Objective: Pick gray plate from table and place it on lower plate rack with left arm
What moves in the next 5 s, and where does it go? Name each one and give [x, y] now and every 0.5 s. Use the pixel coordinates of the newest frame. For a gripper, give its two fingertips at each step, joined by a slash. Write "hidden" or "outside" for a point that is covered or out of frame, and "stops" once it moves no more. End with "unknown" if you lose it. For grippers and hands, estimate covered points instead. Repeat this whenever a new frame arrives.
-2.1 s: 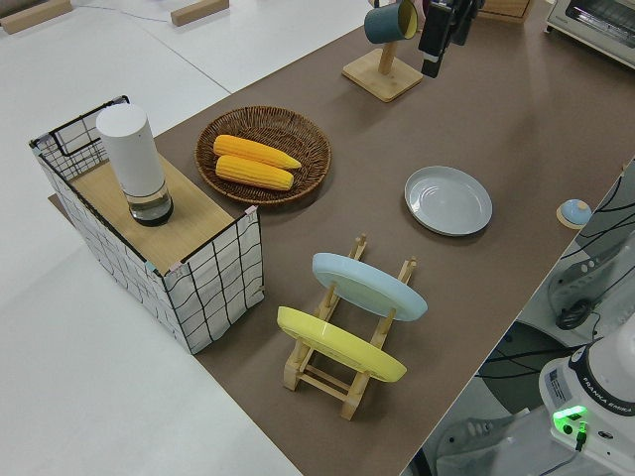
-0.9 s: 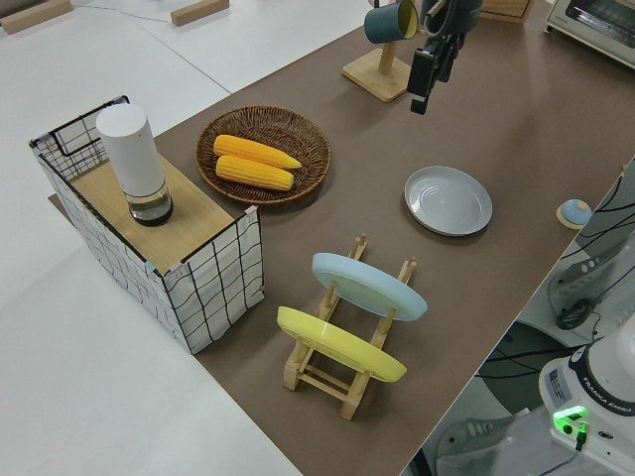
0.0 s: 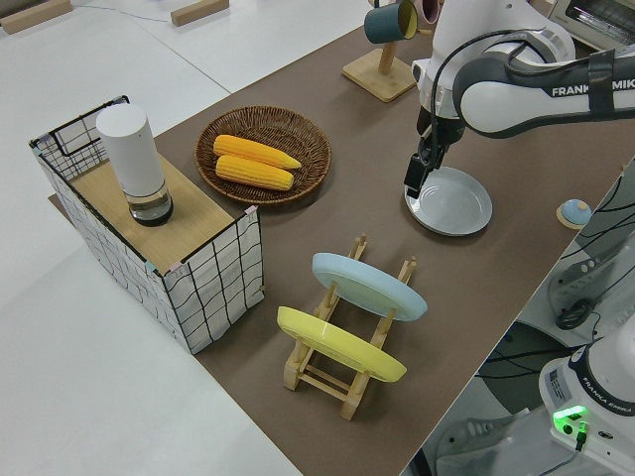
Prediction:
gray plate: [449, 200] [449, 200] [448, 200] [447, 200] [447, 200] [442, 197] [436, 191] [430, 183] [424, 175] [410, 185] [396, 197]
robot's left gripper: [432, 165]/[412, 192] [434, 190]/[416, 217] [437, 208]/[420, 234] [430, 222]/[423, 234] [427, 226]/[426, 228] [426, 224]/[426, 224] [421, 209]/[421, 210] [418, 183]/[418, 184] [416, 178]/[416, 178] [405, 190]/[405, 190] [390, 185]/[390, 185]

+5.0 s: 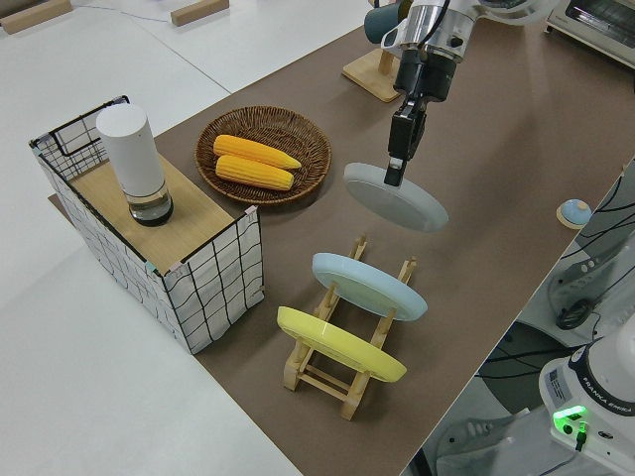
gray plate: [396, 197] [397, 212] [398, 227] [400, 239] [403, 237] [407, 235] [403, 240] [392, 238] [379, 233] [366, 229] [338, 237]
robot's left gripper: [390, 185]/[390, 185] [379, 200]/[378, 199] [382, 219]/[381, 219] [393, 220]/[393, 220] [406, 210]/[406, 210] [402, 216]/[402, 216] [393, 223]/[393, 223] [392, 226]/[390, 220] [389, 224]/[386, 216] [396, 190]/[392, 185] [399, 185]/[395, 179]

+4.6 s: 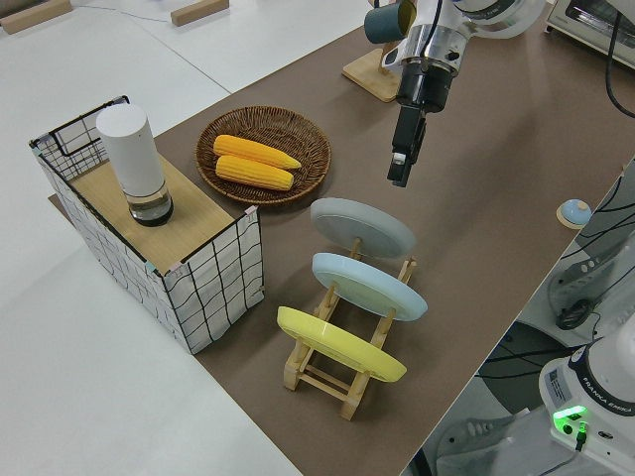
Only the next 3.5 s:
gray plate: [363, 228] [331, 239] [300, 251] stops
robot's left gripper: [397, 186]/[393, 181] [402, 184]/[398, 179] [401, 188]/[397, 183] [412, 158]/[409, 169] [438, 99]/[434, 119] [457, 48]/[443, 74] [451, 33]/[429, 63] [452, 34]/[430, 63]

